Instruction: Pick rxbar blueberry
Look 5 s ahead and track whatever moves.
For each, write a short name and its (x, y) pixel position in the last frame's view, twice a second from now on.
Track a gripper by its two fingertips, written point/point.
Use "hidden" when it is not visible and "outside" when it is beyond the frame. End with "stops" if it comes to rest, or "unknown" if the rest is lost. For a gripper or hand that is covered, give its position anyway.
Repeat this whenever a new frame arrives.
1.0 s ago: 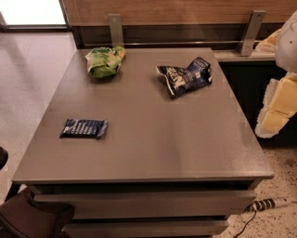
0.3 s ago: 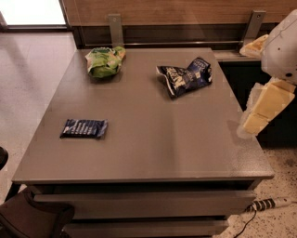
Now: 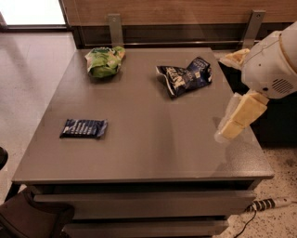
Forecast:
robot gripper: (220, 139)/(221, 60) (184, 145)/(189, 73) (155, 149)/(163, 81) (139, 147)/(149, 84) (122, 147)/(134, 89) (106, 148)/(121, 93) (95, 150)/(115, 94) (86, 155)/(108, 99) (79, 157)/(95, 109) (77, 153)/(88, 115) (75, 150)/(85, 120)

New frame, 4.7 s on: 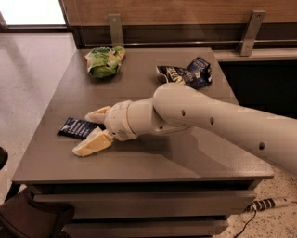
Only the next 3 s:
dark blue blueberry RXBAR: (81, 130) (80, 134) (78, 138) (78, 138) (78, 138) (85, 124) (92, 110)
robot gripper: (76, 152)/(86, 117) (75, 149)/(84, 121) (75, 146)/(82, 125) (75, 146)/(82, 125) (75, 145)/(82, 125) (83, 131)/(88, 111) (91, 118)/(95, 97)

